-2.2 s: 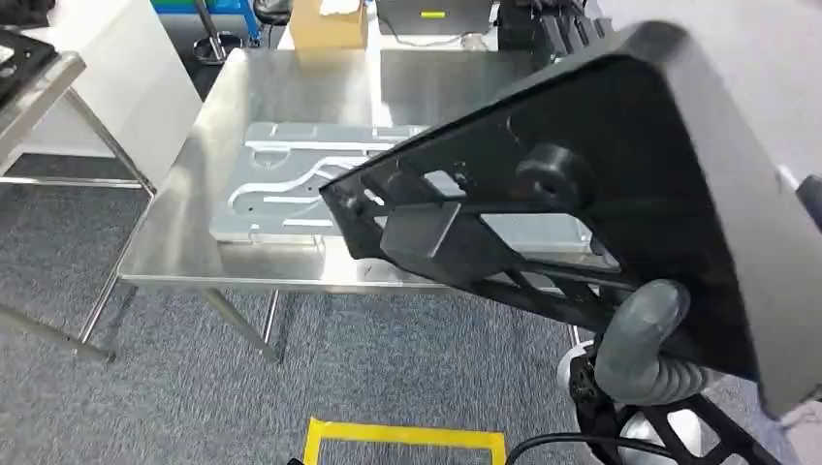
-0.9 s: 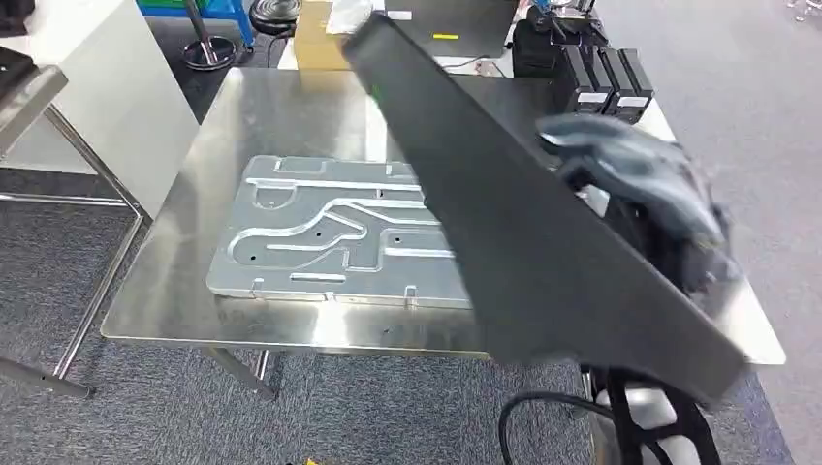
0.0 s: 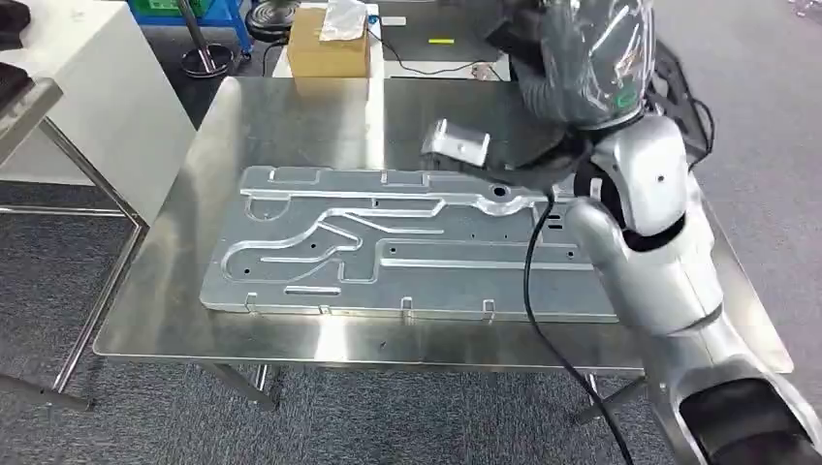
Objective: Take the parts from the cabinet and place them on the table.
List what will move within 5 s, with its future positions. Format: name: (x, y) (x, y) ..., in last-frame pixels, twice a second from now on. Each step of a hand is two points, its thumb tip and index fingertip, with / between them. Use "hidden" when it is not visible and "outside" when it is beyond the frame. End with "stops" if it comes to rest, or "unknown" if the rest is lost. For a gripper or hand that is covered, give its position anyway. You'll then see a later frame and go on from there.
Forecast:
black plastic panel: (601, 67) (619, 102) (637, 138) (655, 173) (612, 206) (570, 233) (555, 229) (556, 231) (555, 209) (574, 224) (563, 223)
right robot hand: (524, 74)/(534, 13) (525, 92)/(531, 35) (527, 110)/(528, 57) (528, 127)/(525, 80) (487, 184)/(479, 145) (451, 219)/(444, 185) (433, 218)/(428, 184) (429, 211)/(433, 168) (483, 162)/(502, 109) (681, 173)/(695, 105) (617, 233)/(655, 139)

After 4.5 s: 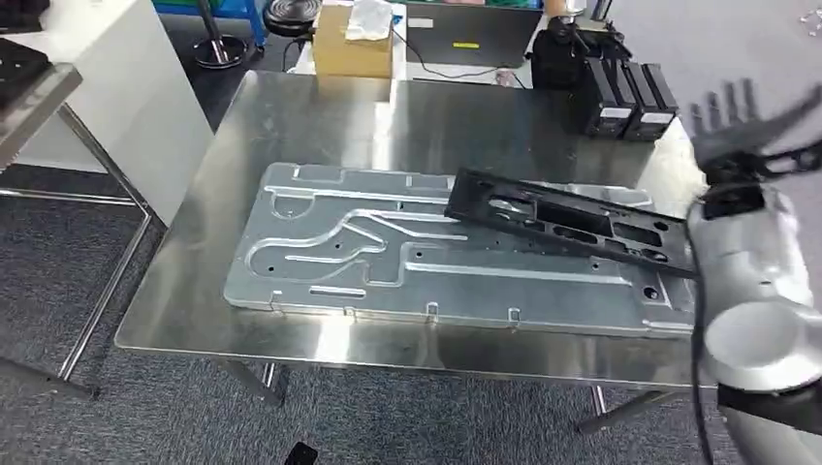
black plastic panel: (574, 224) (563, 223) (552, 222) (541, 221) (547, 197) (530, 167) (502, 137) (442, 117) (402, 106) (348, 98) (288, 91)
right robot hand: (681, 173)/(695, 105) (617, 233)/(655, 139) (554, 292)/(616, 172) (491, 352)/(577, 206) (467, 361)/(544, 205) (455, 349)/(520, 198) (450, 347)/(514, 198) (456, 343)/(520, 199) (475, 323)/(533, 199) (496, 310)/(552, 206) (516, 299)/(573, 214)

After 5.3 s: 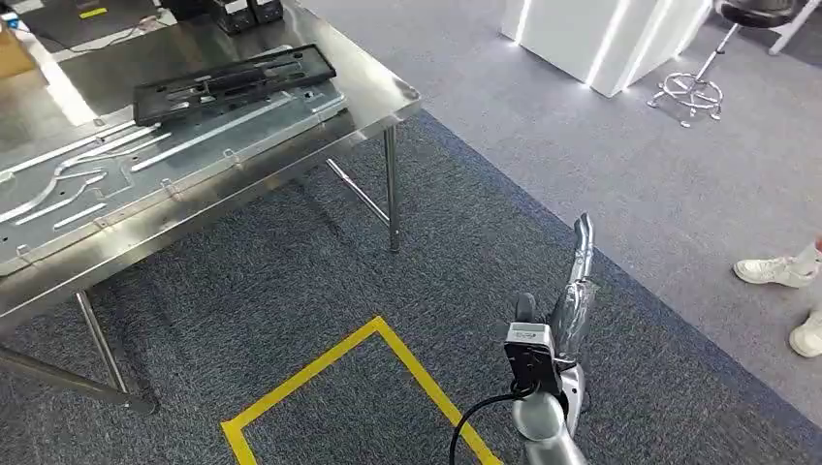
black plastic panel: (235, 85) (163, 98) (106, 106) (44, 122) hidden (456, 63) (710, 100) hidden hidden (811, 135) (787, 132)
right robot hand: (525, 297)/(579, 220) (534, 293)/(586, 224) (562, 311)/(607, 259) (595, 364)/(635, 330) outside outside outside outside outside outside outside
right hand of person in green shirt: outside outside outside (66, 94)/(82, 125) outside (512, 68)/(495, 98) (642, 64)/(631, 90) outside outside (596, 105)/(613, 117) outside
left hand of person in green shirt: outside outside outside outside outside (414, 31)/(443, 42) (613, 35)/(646, 50) outside outside outside outside
hand of person in black shorts: outside outside outside (748, 44)/(750, 60) (704, 23)/(712, 40) outside outside outside outside outside outside

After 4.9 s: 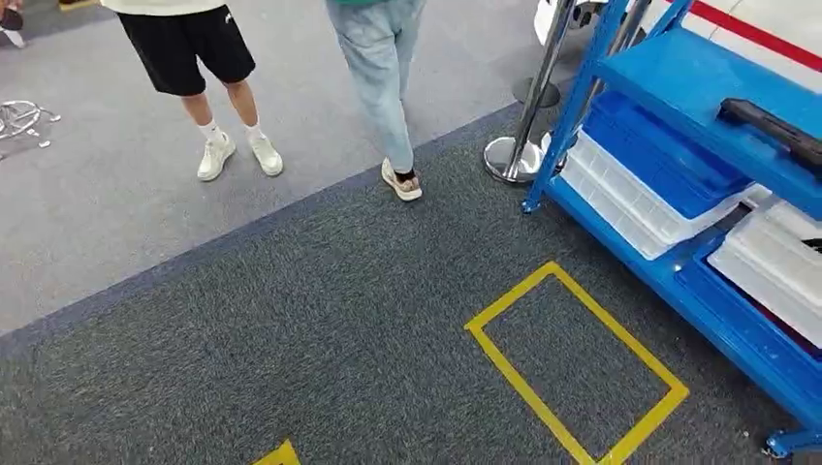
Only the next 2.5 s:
black plastic panel: (799, 136) (741, 114) (665, 100) (610, 73) (606, 90) (609, 107)
hand of person in black shorts: outside (173, 3)/(187, 12) (96, 8)/(114, 22) (36, 28)/(60, 42) (10, 39)/(37, 46) outside

